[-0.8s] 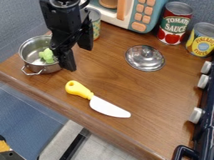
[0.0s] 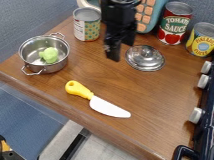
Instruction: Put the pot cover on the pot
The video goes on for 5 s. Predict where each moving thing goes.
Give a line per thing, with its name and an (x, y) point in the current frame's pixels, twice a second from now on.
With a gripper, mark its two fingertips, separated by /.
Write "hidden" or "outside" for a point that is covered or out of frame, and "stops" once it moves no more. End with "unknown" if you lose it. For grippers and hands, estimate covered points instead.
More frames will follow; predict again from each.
steel pot lid: (145, 58) (145, 58) (145, 58) (140, 55) (117, 41) (88, 31) (52, 43) (40, 50) (42, 49) stops
black robot gripper: (115, 60)/(129, 45) (124, 60)/(136, 48) (134, 61)/(142, 50) (137, 57)/(143, 50) (115, 41)/(120, 35) (87, 30)/(91, 25) (50, 41)/(56, 35) (40, 49)/(46, 41) (41, 49)/(47, 41) (41, 49)/(49, 40) (37, 53)/(50, 37)

